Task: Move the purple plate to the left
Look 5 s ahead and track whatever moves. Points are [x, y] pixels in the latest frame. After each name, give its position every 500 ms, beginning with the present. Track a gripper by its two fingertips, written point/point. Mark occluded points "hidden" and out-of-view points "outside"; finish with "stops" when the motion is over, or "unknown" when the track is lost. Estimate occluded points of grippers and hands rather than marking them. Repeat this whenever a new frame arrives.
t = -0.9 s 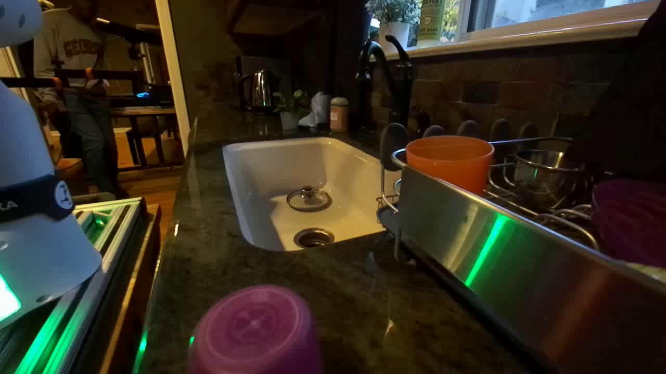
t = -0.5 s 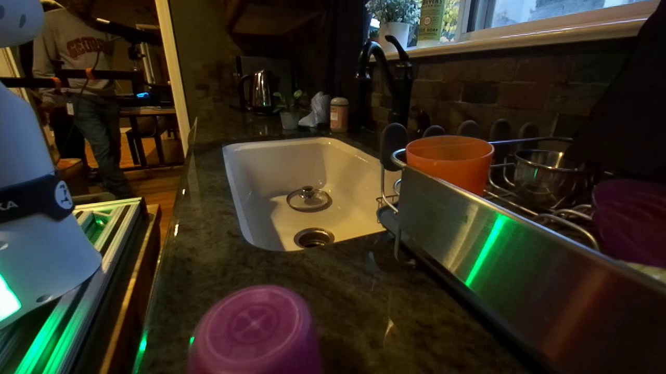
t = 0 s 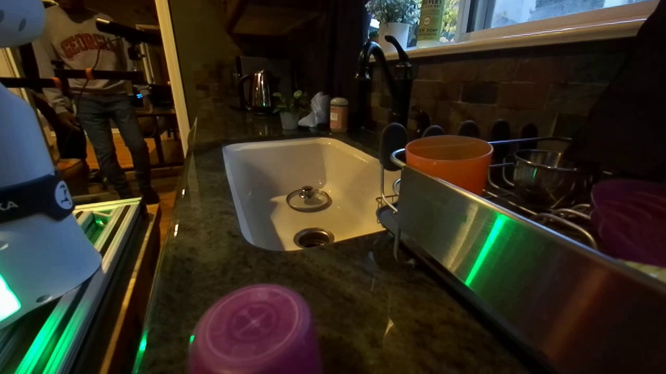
purple plate: [650, 222] [650, 222] [650, 222] [650, 222] [650, 222] [651, 221] [658, 206] [648, 139] hidden [410, 0] [412, 0]
gripper: outside outside outside/[533, 1] outside/[637, 62] outside/[601, 126] outside/[600, 200] [639, 223]/[620, 221] [644, 149]/[636, 149] outside outside outside

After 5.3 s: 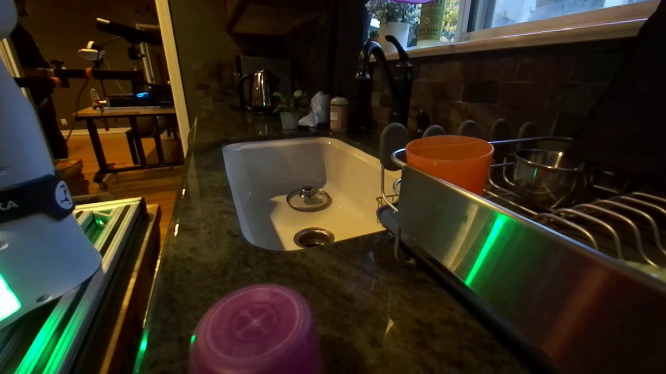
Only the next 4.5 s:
purple plate: [413, 0] [378, 1] [351, 4] [328, 13] [287, 35] [273, 43] [252, 59] [238, 85] [237, 105] [235, 124]
gripper: outside outside outside [323, 6]/[323, 6] [283, 34]/[283, 34] [279, 38]/[279, 38] [248, 56]/[249, 56] [245, 86]/[245, 86] [242, 104]/[242, 104] [234, 118]/[234, 118]

